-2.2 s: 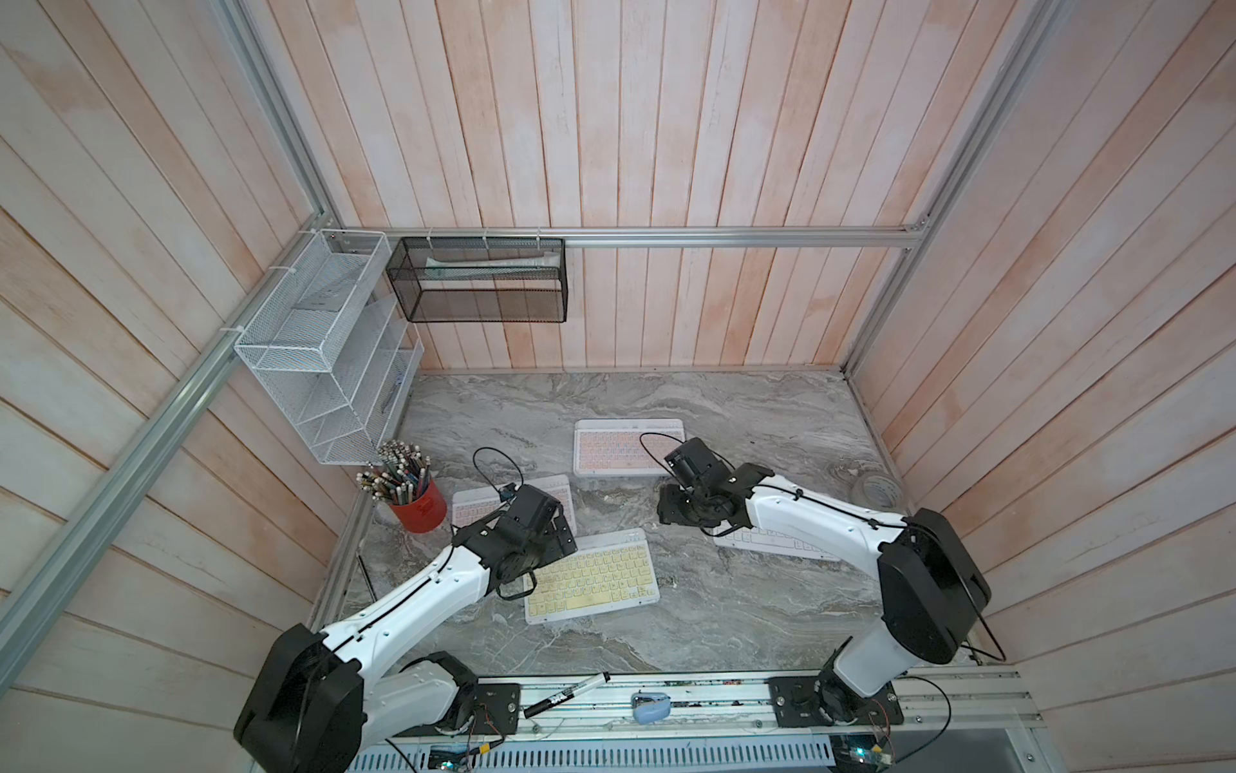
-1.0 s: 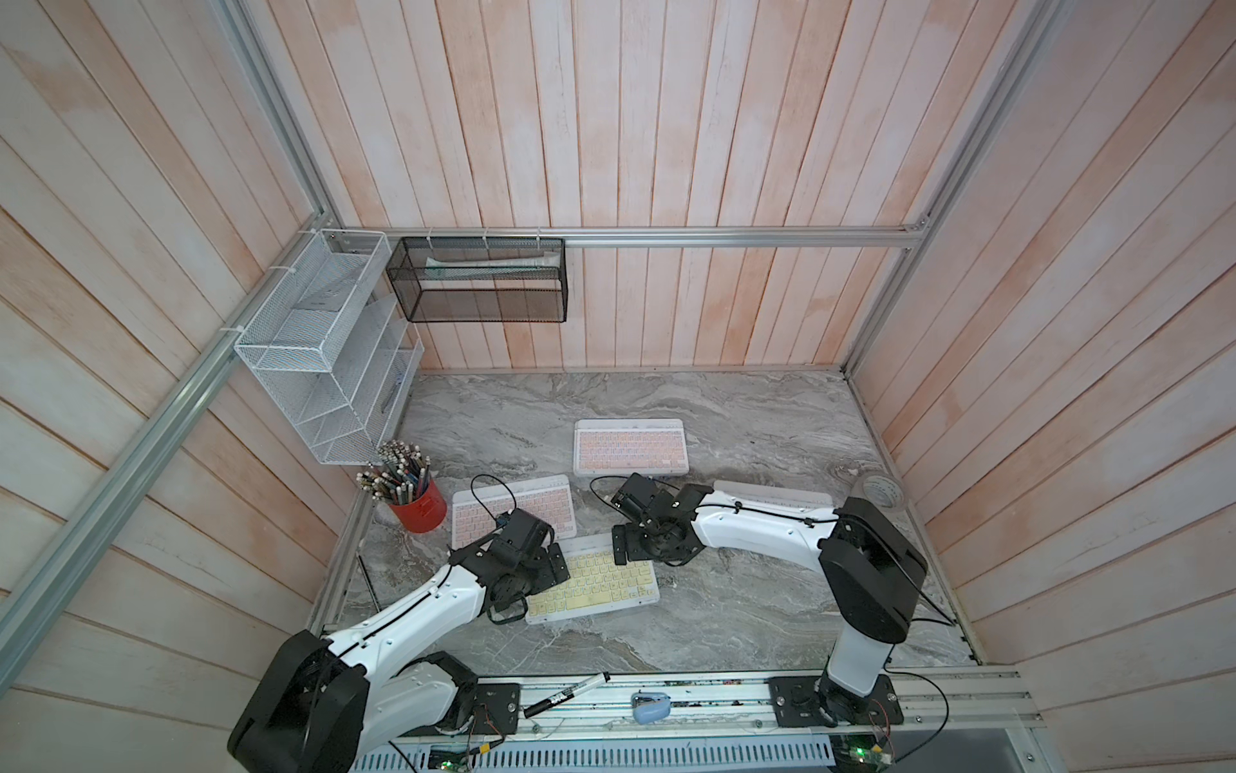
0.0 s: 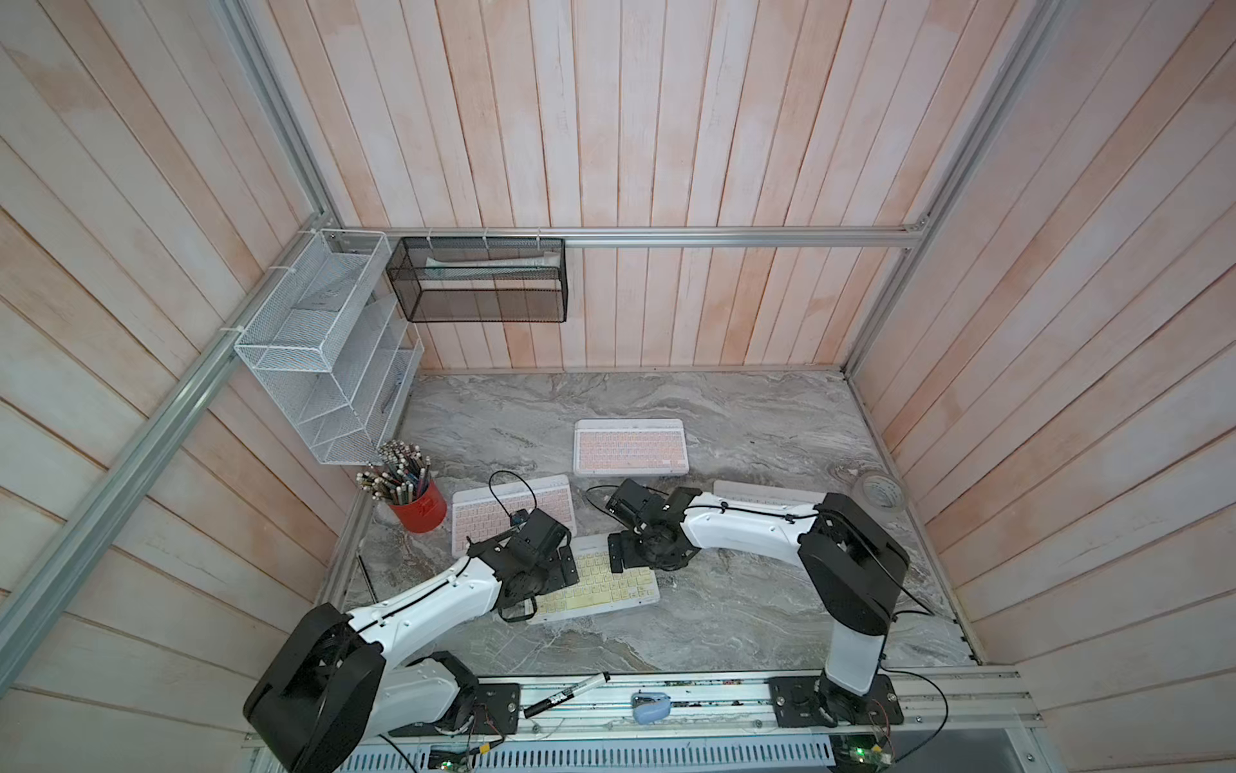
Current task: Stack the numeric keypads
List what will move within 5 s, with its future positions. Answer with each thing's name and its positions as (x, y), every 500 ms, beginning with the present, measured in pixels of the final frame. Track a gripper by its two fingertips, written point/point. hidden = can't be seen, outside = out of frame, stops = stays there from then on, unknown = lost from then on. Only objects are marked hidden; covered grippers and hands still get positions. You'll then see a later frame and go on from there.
yellow keyboard: (589, 576) (589, 576) (591, 576) (593, 575) (595, 571) (599, 562) (599, 562) (601, 560) (619, 541) (651, 487) (645, 459)
robot's left gripper: (523, 587)/(570, 571) (524, 586)/(571, 571) (526, 585)/(573, 570) (531, 582)/(577, 568) (531, 582)/(576, 568) (536, 581)/(579, 566) (536, 581)/(579, 565) (540, 581)/(582, 565) (539, 571)/(578, 553) (563, 512)/(596, 493) (585, 461)/(617, 444)
robot's right gripper: (615, 563)/(660, 560) (611, 564)/(656, 559) (608, 566)/(653, 561) (620, 552)/(656, 558) (631, 543)/(655, 557) (625, 533)/(642, 545) (631, 540)/(641, 547) (637, 543)/(641, 545) (656, 526)/(656, 527) (694, 478)/(694, 479) (688, 452)/(689, 452)

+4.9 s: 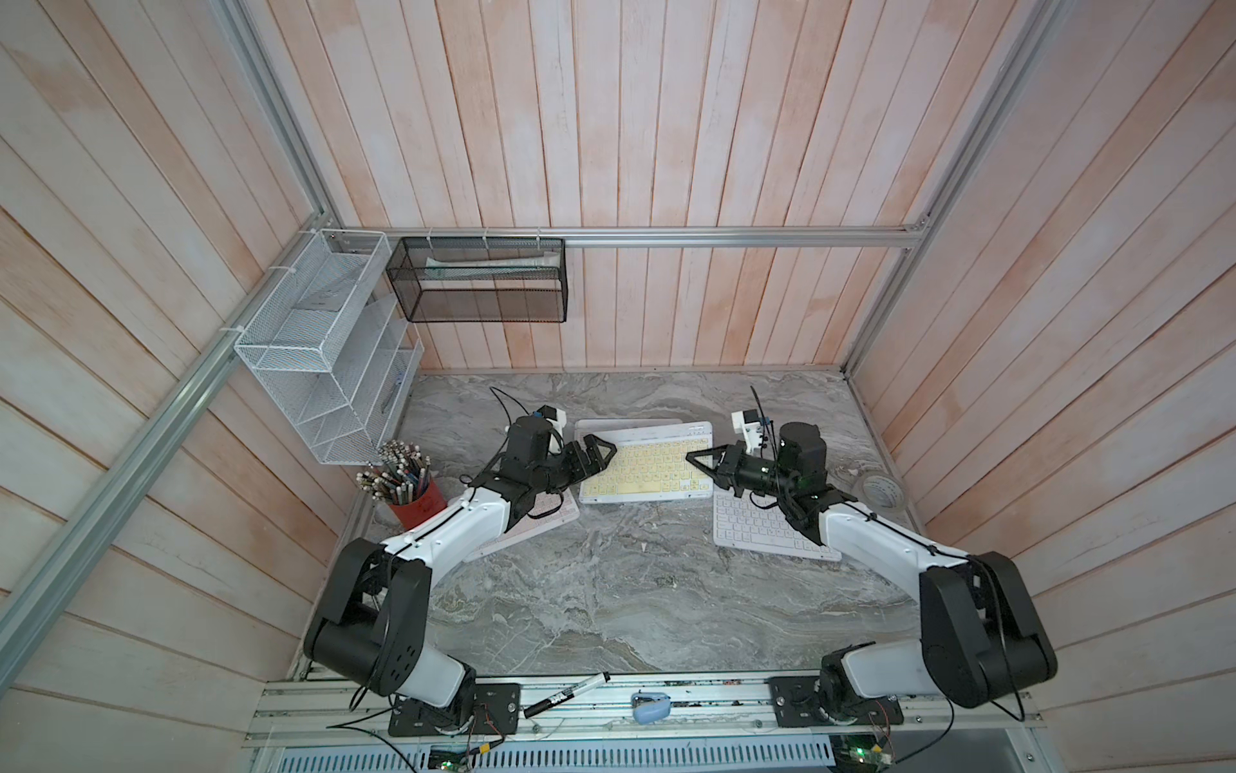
yellow keyboard: (645, 464) (647, 439) (644, 422) (637, 425) (633, 432) (631, 437) stops
robot's left gripper: (583, 466)/(615, 449) (590, 442)/(619, 425) (585, 436)/(613, 417) (581, 437)/(609, 418) (577, 443)/(605, 424) (569, 440)/(596, 421) (567, 445)/(595, 426) (558, 446)/(587, 426) (497, 511)/(535, 486) (465, 541)/(503, 509) (459, 553)/(495, 520)
robot's right gripper: (688, 456)/(689, 457) (690, 433)/(690, 434) (681, 417)/(681, 418) (670, 418)/(670, 419) (667, 424)/(667, 425) (666, 430)/(667, 431) (668, 434)/(674, 443) (679, 432)/(690, 440) (648, 437)/(667, 441) (582, 452)/(606, 448) (564, 483)/(588, 478)

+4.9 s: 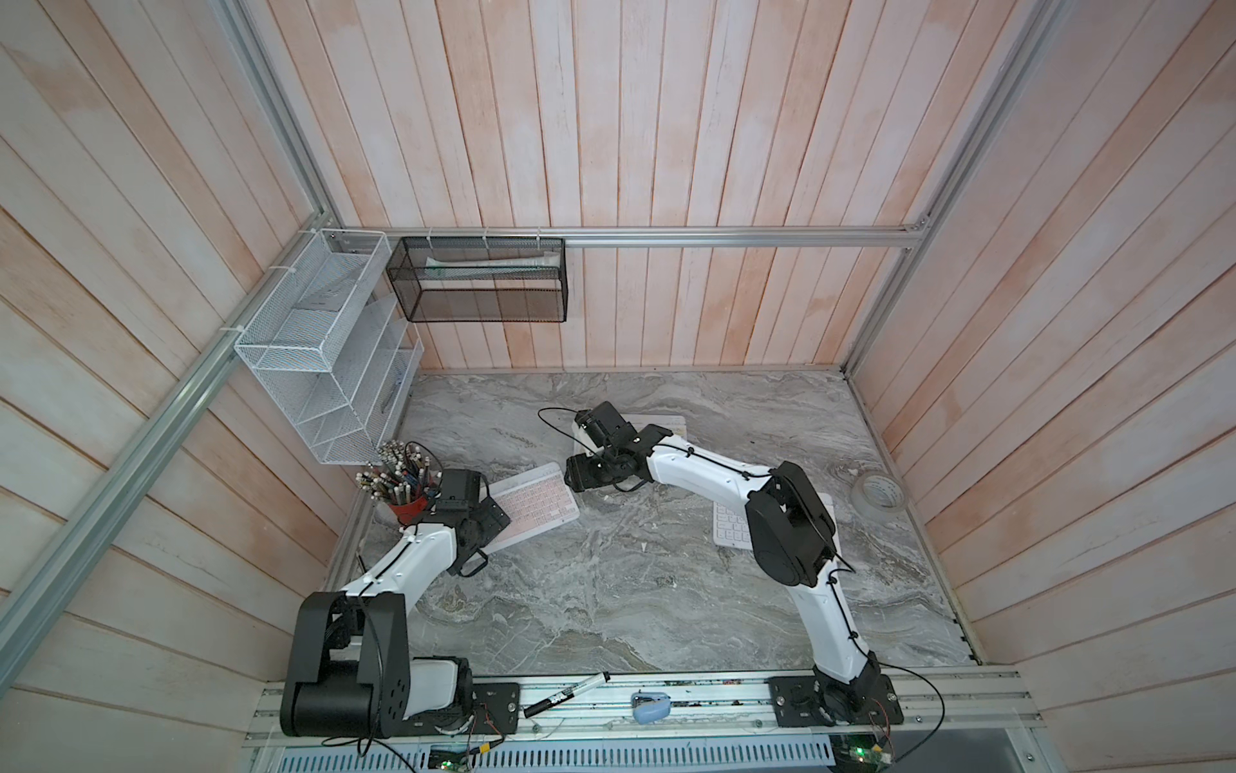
pink keyboard: (512, 510) (512, 510) (512, 510) (518, 514) (537, 525) (558, 537) stops
robot's left gripper: (459, 554)/(496, 520) (458, 555)/(494, 521) (459, 553)/(495, 519) (459, 553)/(496, 520) (468, 554)/(506, 524) (499, 571)/(539, 545) (496, 579)/(539, 553) (486, 551)/(529, 525) (494, 554)/(536, 529) (497, 559)/(539, 535) (498, 561)/(541, 539)
robot's right gripper: (565, 481)/(589, 475) (561, 492)/(585, 487) (559, 499)/(582, 493) (551, 507)/(573, 501) (561, 514)/(583, 509) (602, 549)/(624, 544) (621, 534)/(646, 531) (606, 510)/(643, 507) (598, 519)/(637, 515) (596, 529)/(633, 524) (593, 531)/(631, 527)

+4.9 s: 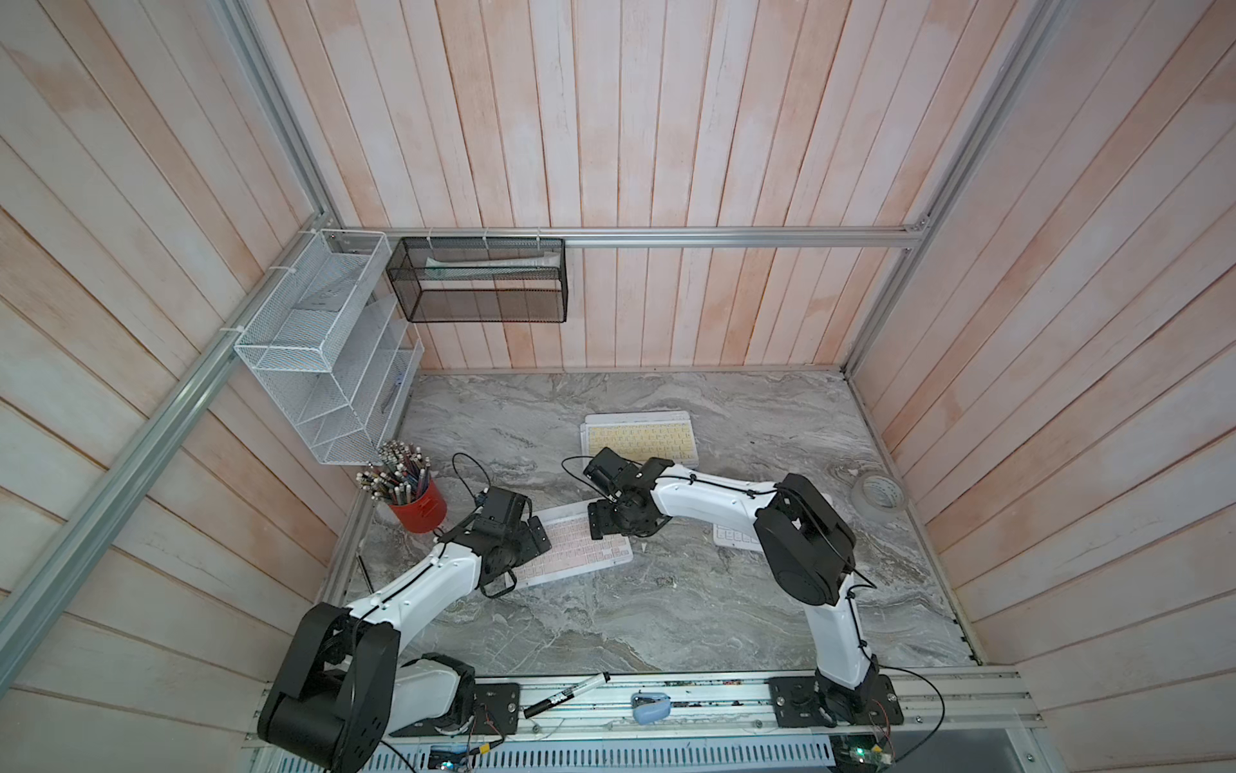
pink keyboard: (566, 543) (566, 543) (566, 543) (566, 543) (566, 543) (566, 543) (569, 540) (572, 537) (583, 526) (616, 490) (634, 455)
robot's left gripper: (498, 561)/(541, 538) (499, 562)/(543, 541) (503, 562)/(546, 542) (504, 562)/(548, 542) (505, 562)/(548, 542) (507, 561)/(550, 542) (507, 563)/(549, 543) (511, 564)/(553, 544) (515, 558)/(555, 537) (536, 494)/(570, 474) (563, 464)/(591, 445)
robot's right gripper: (595, 531)/(632, 527) (591, 533)/(629, 529) (590, 533)/(628, 529) (588, 535)/(625, 531) (588, 535)/(624, 530) (599, 525)/(627, 531) (604, 524)/(620, 534) (604, 522)/(611, 527) (611, 521)/(612, 521) (661, 475)/(662, 476) (672, 455)/(673, 455)

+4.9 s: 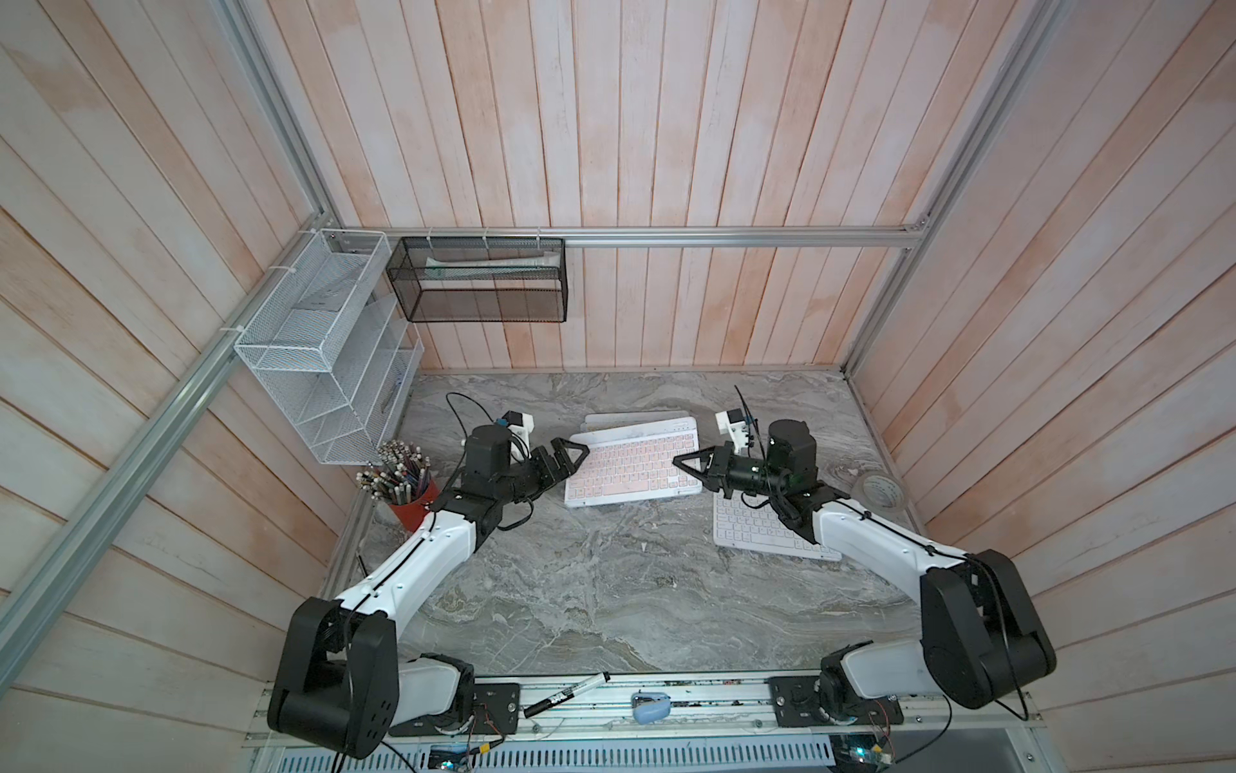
pink keyboard: (631, 462) (641, 436) (647, 419) (646, 420) (644, 424) (641, 430) stops
robot's left gripper: (558, 470)/(587, 450) (577, 447)/(605, 428) (595, 430)/(624, 411) (597, 428)/(627, 411) (592, 435)/(622, 417) (589, 442)/(620, 424) (587, 442)/(618, 425) (586, 444)/(617, 427) (585, 444)/(616, 427) (583, 447)/(617, 431) (581, 463)/(618, 449)
robot's right gripper: (674, 460)/(675, 461) (678, 431)/(678, 432) (689, 417)/(689, 418) (684, 415)/(684, 416) (678, 419)/(678, 420) (675, 427)/(675, 428) (674, 431)/(675, 436) (671, 425)/(677, 435) (676, 427)/(686, 436) (698, 428)/(713, 438) (776, 469)/(805, 487)

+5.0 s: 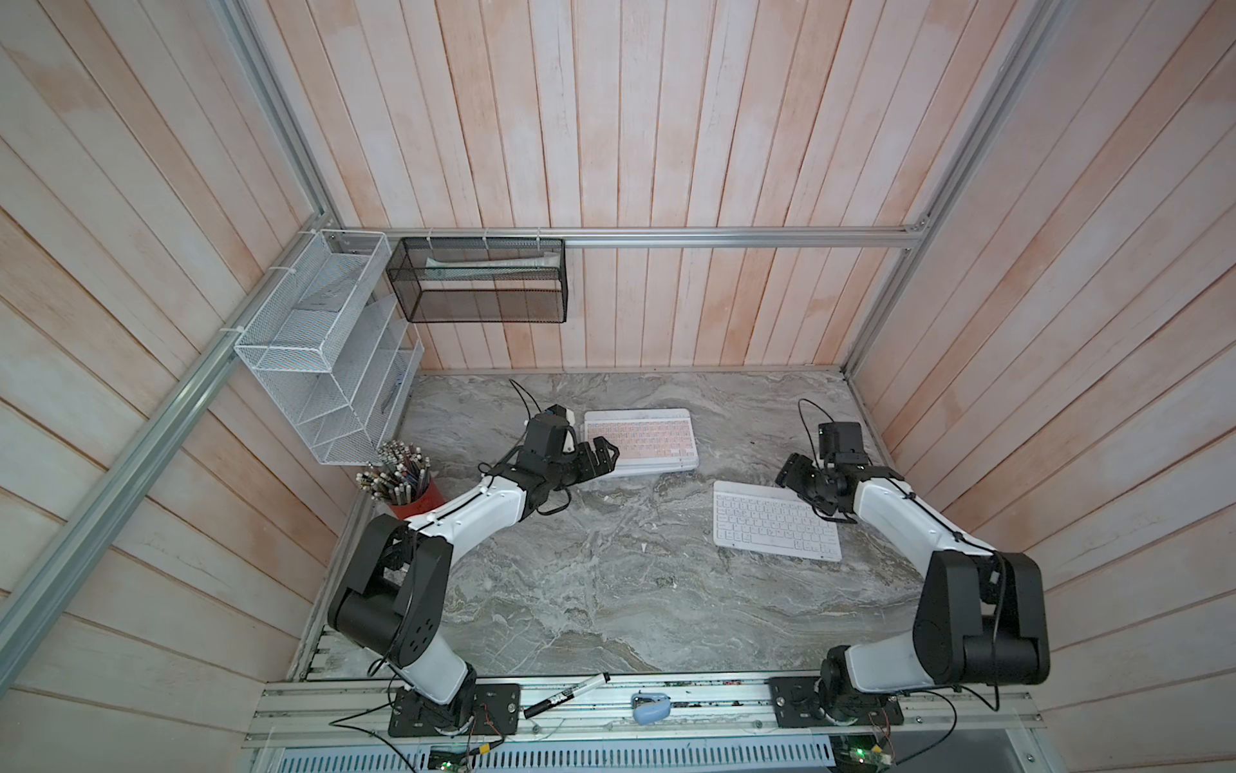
white keyboard: (776, 522) (776, 522) (773, 521) (752, 518) (713, 523) (678, 530) stops
robot's left gripper: (581, 465)/(617, 451) (581, 469)/(618, 458) (585, 473)/(621, 462) (586, 475)/(623, 464) (578, 486)/(616, 475) (580, 495)/(619, 485) (598, 515)/(642, 511) (598, 522)/(642, 517) (602, 529)/(647, 525) stops
robot's right gripper: (781, 475)/(811, 494) (816, 502)/(850, 528) (805, 501)/(838, 526) (780, 491)/(811, 509) (729, 501)/(759, 513) (715, 512)/(748, 523) (718, 507)/(757, 517) (711, 516)/(754, 524) (705, 516)/(745, 525) stops

